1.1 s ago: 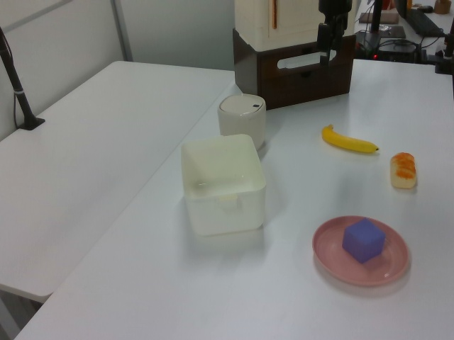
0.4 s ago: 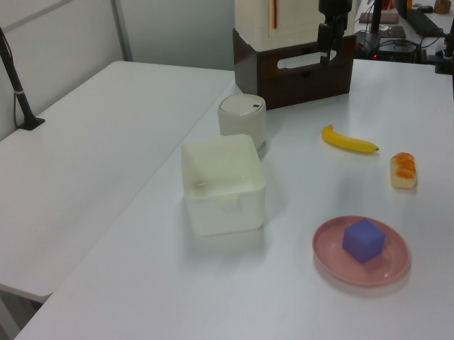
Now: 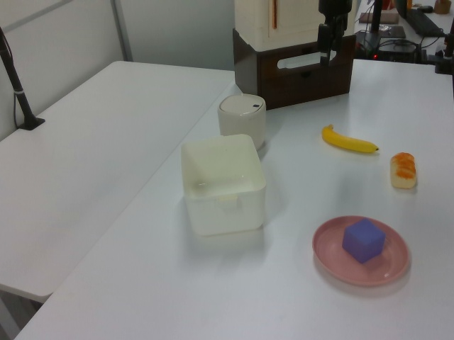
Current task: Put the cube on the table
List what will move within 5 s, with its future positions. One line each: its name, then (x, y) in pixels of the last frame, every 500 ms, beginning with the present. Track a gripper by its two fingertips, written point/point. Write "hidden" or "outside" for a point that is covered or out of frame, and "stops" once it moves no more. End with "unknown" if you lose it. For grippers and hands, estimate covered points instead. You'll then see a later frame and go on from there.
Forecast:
purple cube: (364, 240) (364, 240) (364, 240) (364, 240) (364, 240) (364, 240) (364, 240) (364, 241) (365, 243) (351, 219) (327, 169)
gripper: (336, 52)/(324, 65) (335, 54)/(324, 68) (333, 64)/(324, 78) (329, 68)/(322, 83) (328, 71)/(322, 86) (330, 95)/(327, 111) (341, 153)/(348, 174) (359, 206)/(378, 231) (362, 228)/(383, 250) (357, 211)/(371, 228) (326, 154)/(331, 167)

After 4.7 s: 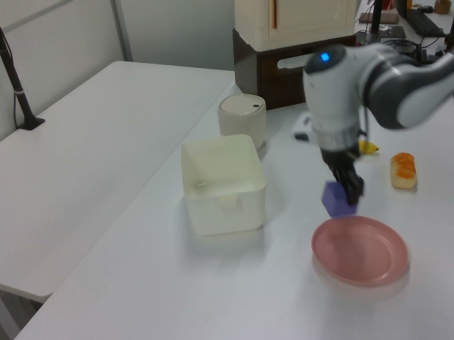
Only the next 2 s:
purple cube: (340, 198) (317, 145) (305, 148) (299, 152) (299, 152)
gripper: (343, 188)/(353, 203) (321, 135)/(323, 149) (317, 98)/(315, 118) (339, 58)/(327, 72) (343, 52)/(329, 63)

